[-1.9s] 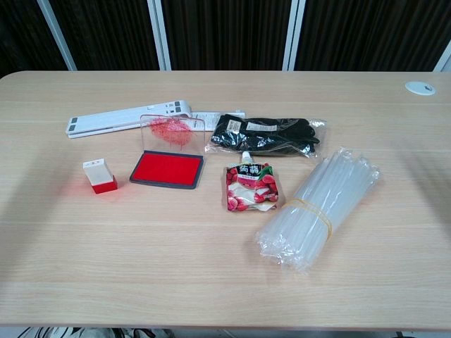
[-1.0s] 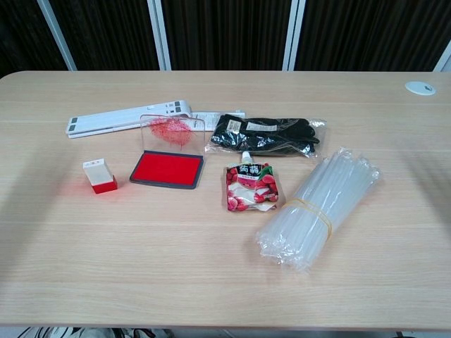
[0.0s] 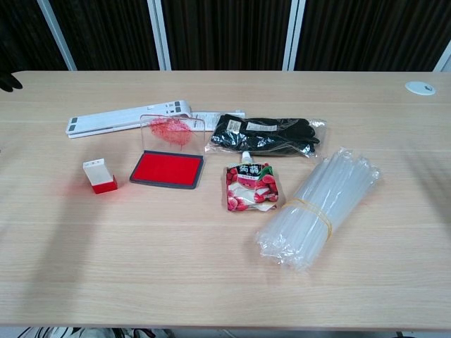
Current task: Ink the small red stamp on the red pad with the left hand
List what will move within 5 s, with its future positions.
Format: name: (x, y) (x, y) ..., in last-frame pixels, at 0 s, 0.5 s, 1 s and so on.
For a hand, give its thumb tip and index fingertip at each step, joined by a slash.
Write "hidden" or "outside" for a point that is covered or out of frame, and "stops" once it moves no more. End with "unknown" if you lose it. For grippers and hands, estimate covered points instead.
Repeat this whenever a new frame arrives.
small red and white stamp: (100, 176) (100, 176) (100, 176) (100, 176) (101, 175) (101, 175) (106, 166) (119, 151) (143, 144) (156, 152) (157, 155)
left robot hand: (0, 121)/(11, 91) (53, 158)/(58, 130) (82, 172)/(80, 151) (92, 180)/(90, 161) (95, 178)/(91, 164) (98, 176)/(93, 163) (102, 167)/(98, 154) (115, 152)/(113, 139) (139, 145)/(139, 132) (153, 153)/(153, 141) (156, 157)/(155, 145)

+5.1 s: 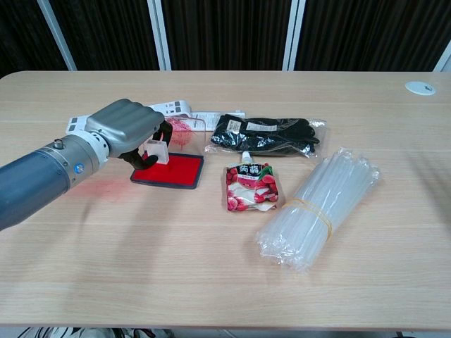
small red and white stamp: (157, 156) (157, 156) (159, 156) (159, 157) (159, 158) (158, 152) (140, 137) (106, 155) (96, 166) (95, 170) (92, 172)
left robot hand: (156, 158)/(156, 146) (156, 158)/(155, 146) (159, 158)/(157, 144) (159, 160)/(158, 146) (160, 163)/(159, 150) (160, 157)/(159, 142) (137, 140)/(137, 125) (104, 158)/(104, 143) (94, 169)/(94, 155) (94, 174)/(93, 159) (90, 176)/(91, 160)

